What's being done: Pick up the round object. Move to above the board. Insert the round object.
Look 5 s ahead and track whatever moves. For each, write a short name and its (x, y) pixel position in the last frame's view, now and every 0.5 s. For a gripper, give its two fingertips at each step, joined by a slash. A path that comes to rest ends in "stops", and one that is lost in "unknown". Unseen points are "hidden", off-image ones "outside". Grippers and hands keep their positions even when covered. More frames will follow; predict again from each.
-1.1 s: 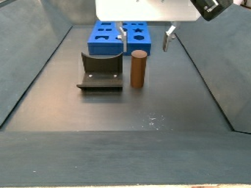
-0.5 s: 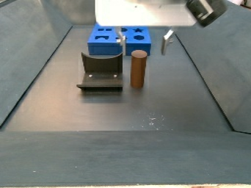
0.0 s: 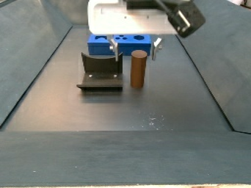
brown cylinder peg: (138, 69) (137, 69) (136, 69) (135, 68) (140, 60) (147, 48) (156, 34) (162, 13) (156, 4) (145, 0) (140, 0)
robot gripper: (117, 61)/(153, 60) (121, 64)/(150, 63) (126, 67)/(146, 67) (127, 68)/(144, 67) (131, 60)/(148, 59) (139, 48)/(156, 48) (146, 34)/(165, 33) (153, 11)/(172, 11) (150, 2)/(167, 1) outside outside

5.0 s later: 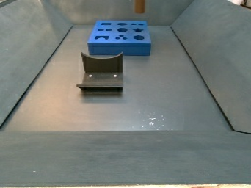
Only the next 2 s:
brown cylinder peg: (140, 0) (132, 5) (124, 9) (120, 14) (121, 16)

